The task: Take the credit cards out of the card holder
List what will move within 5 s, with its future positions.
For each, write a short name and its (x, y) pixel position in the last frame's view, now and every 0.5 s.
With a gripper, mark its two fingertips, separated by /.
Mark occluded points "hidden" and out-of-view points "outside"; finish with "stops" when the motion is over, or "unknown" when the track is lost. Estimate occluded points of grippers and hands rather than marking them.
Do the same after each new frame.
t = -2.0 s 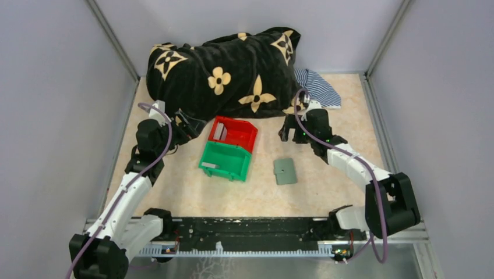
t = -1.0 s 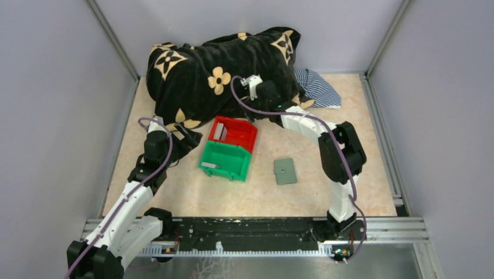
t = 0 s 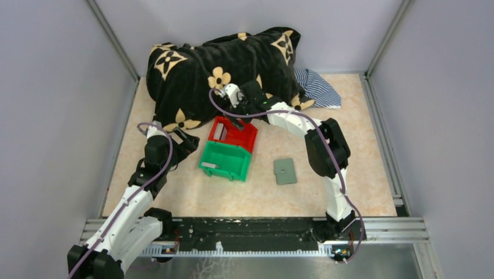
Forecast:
red plastic bin: (233, 134) (233, 134) (234, 136) (238, 136) (247, 133) (255, 130) (261, 128) (265, 126) stops
green plastic bin: (225, 161) (225, 161) (224, 162) (225, 160) (228, 155) (230, 146) (233, 136) (235, 130) stops
robot's left gripper: (183, 149)/(197, 139) (183, 149)/(198, 139) (184, 150)/(198, 139) (184, 150)/(198, 139) (187, 149)/(201, 139) (189, 150)/(203, 141) (190, 150)/(204, 141) (190, 150)/(204, 141) (190, 150)/(204, 141) (216, 153)/(230, 152) (239, 170)/(254, 173)
robot's right gripper: (232, 126)/(241, 112) (235, 126)/(240, 117) (237, 128)/(241, 122) (242, 129)/(244, 125) (260, 131)/(262, 129) (268, 130)/(270, 129) (275, 131)/(278, 130) (277, 130)/(281, 130) (276, 117)/(285, 116) (291, 148)/(299, 149) (290, 163)/(295, 164)

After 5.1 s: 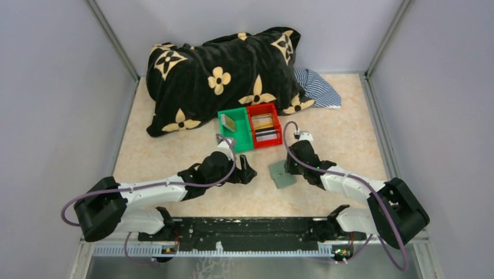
grey-green card holder: (283, 174) (279, 178) (279, 178) (278, 178) (277, 178) stops
robot's left gripper: (241, 170)/(256, 173) (244, 169)/(259, 171) (246, 168)/(261, 170) (242, 168)/(258, 169) (247, 167)/(261, 175) (266, 170)/(274, 186) (272, 172)/(276, 187) (271, 178)/(273, 186) (276, 176)/(277, 180) stops
robot's right gripper: (285, 165)/(290, 165) (286, 165)/(289, 165) (295, 174)/(295, 174) (291, 182)/(291, 182) (288, 173)/(288, 173) (281, 173)/(281, 173) (279, 176)/(279, 176) stops

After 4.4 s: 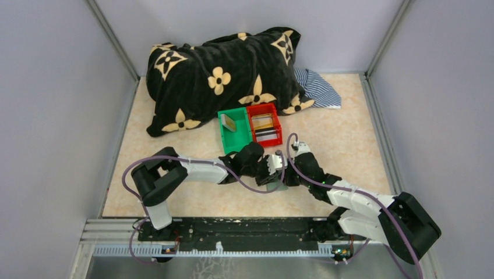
robot's left gripper: (276, 177)/(276, 181) (276, 179)/(276, 179) (274, 181)/(274, 181) (271, 181)/(271, 181) (266, 179)/(266, 179) (247, 176)/(247, 176) (236, 165)/(251, 178) (252, 154)/(267, 165) (241, 157)/(258, 166) (235, 159)/(252, 164) (237, 166)/(254, 171)
robot's right gripper: (279, 177)/(279, 177) (279, 177)/(279, 177) (277, 178)/(277, 178) (275, 179)/(275, 179) (275, 178)/(275, 178) (275, 178)/(275, 178) (280, 175)/(280, 175) (280, 177)/(280, 177) (268, 176)/(268, 176) (257, 179)/(257, 179) (256, 182)/(256, 182)

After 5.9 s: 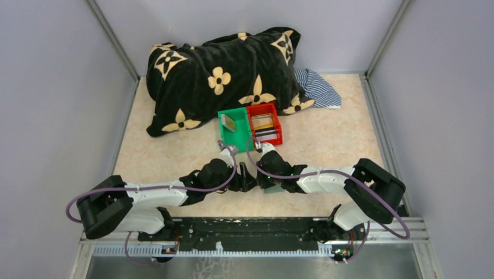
robot's left gripper: (248, 181)/(259, 183) (253, 191)/(259, 191) (252, 184)/(257, 184) stops
robot's right gripper: (256, 181)/(256, 181) (257, 181)/(257, 181) (258, 182)/(258, 182) (259, 182)/(259, 182) (262, 180)/(262, 180) (271, 174)/(280, 170) (266, 180)/(274, 175) (267, 182)/(275, 177) (265, 182)/(273, 177) (272, 180)/(279, 176) (277, 174)/(284, 171)

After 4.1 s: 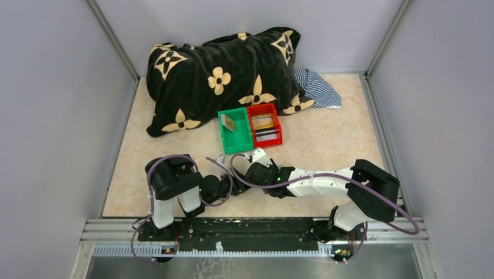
robot's left gripper: (252, 184)/(258, 182) (252, 184)/(258, 182) (253, 184)/(258, 182) (253, 184)/(258, 182) (253, 184)/(258, 182) (253, 184)/(258, 182) (253, 184)/(257, 182) (253, 184)/(257, 182) (261, 184)/(266, 184) (287, 165)/(290, 168) (271, 176)/(276, 176)
robot's right gripper: (267, 182)/(275, 176) (273, 179)/(280, 175) (280, 172)/(286, 168) (281, 167)/(293, 162) (274, 179)/(286, 172) (276, 177)/(287, 171) (284, 172)/(294, 168) (294, 165)/(303, 164) (299, 163)/(307, 163) (297, 168)/(297, 168) (297, 171)/(297, 171)

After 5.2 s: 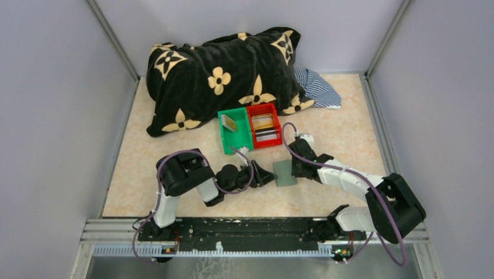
robot's left gripper: (272, 176)/(277, 176) (276, 174)/(281, 173) (279, 174)/(284, 173) (289, 166)/(294, 166) (300, 166)/(303, 167) (301, 166)/(303, 168) (265, 168)/(271, 168) (269, 171)/(275, 170) (276, 169)/(281, 169) (281, 170)/(286, 170) (293, 168)/(299, 168)
robot's right gripper: (296, 171)/(296, 171) (296, 172)/(296, 172) (296, 172)/(296, 172) (291, 172)/(291, 172) (304, 173)/(304, 173) (305, 171)/(305, 171) (295, 161)/(296, 161) (294, 161)/(296, 161) (294, 163)/(295, 163) (295, 161)/(297, 162) (297, 157)/(298, 157)

